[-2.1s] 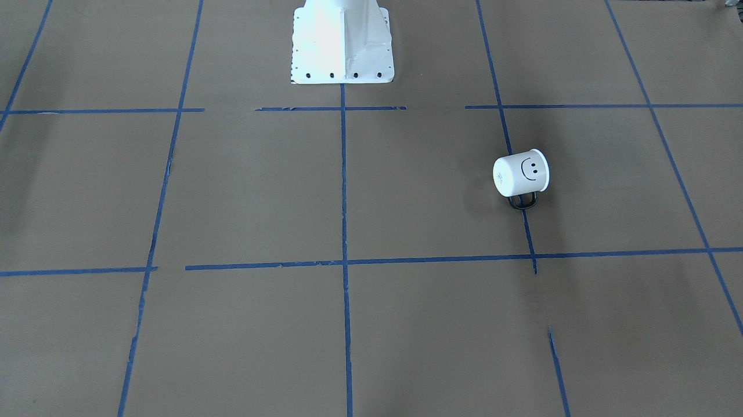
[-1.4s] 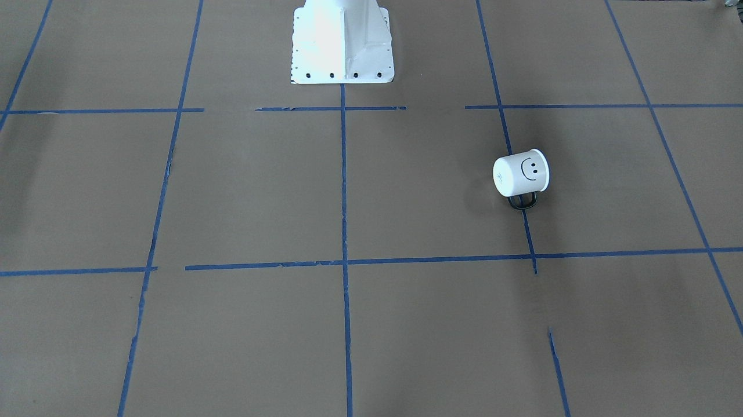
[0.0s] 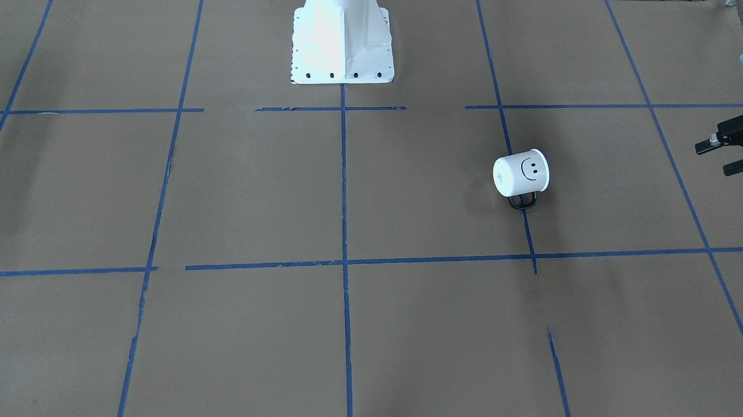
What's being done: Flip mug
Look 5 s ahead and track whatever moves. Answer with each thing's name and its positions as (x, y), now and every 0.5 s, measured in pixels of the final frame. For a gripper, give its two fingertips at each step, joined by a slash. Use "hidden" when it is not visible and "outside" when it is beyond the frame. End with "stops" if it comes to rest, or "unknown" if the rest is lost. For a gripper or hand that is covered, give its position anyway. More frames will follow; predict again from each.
robot's left gripper: (724, 172)/(697, 152) (686, 168)/(665, 148) (717, 192)/(682, 175) (704, 184)/(675, 170) (668, 176)/(645, 162) (621, 169)/(607, 154) (577, 178)/(570, 165) (565, 174)/(564, 162) (550, 169)/(552, 161) (541, 167)/(543, 160) (533, 168)/(534, 160)

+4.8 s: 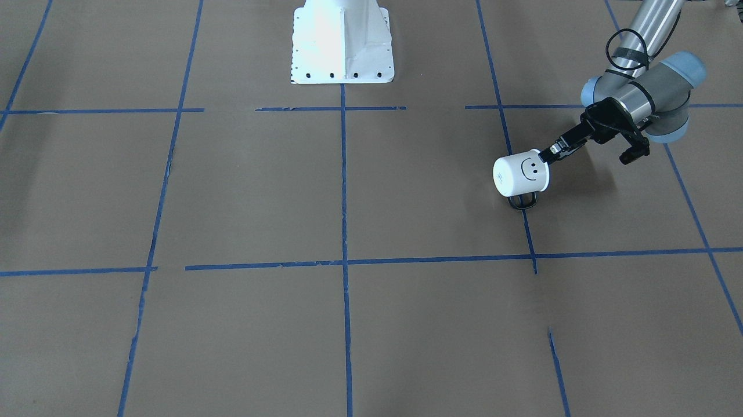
white smiley mug: (521, 175) (519, 175) (512, 176) (488, 181) (449, 193) (411, 201) (381, 200) (358, 199) (353, 197) (348, 195) (346, 194)
robot's left gripper: (536, 167)/(538, 160) (528, 169)/(530, 161) (524, 168)/(524, 165) (520, 161)/(520, 160) (479, 172)/(479, 172) (409, 196)/(407, 196) (370, 195)/(368, 196) (341, 200)/(339, 202) (335, 199)/(333, 201) stops

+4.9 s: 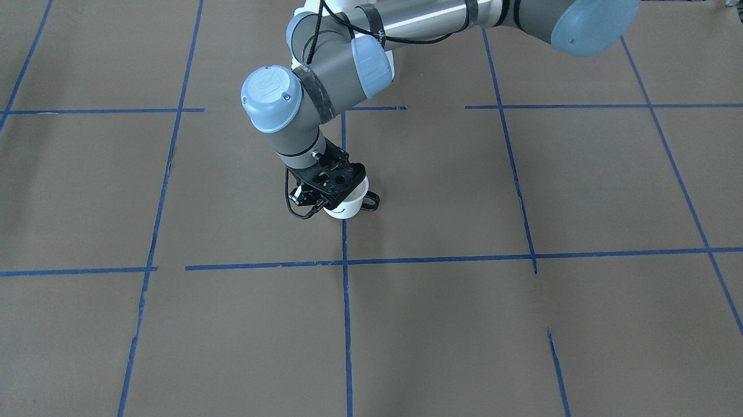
robot's left gripper: (334, 193)/(328, 199) (341, 178)/(318, 200) (378, 159)/(341, 185) (493, 185)/(446, 205) (733, 218)/(672, 226) outside outside outside stops

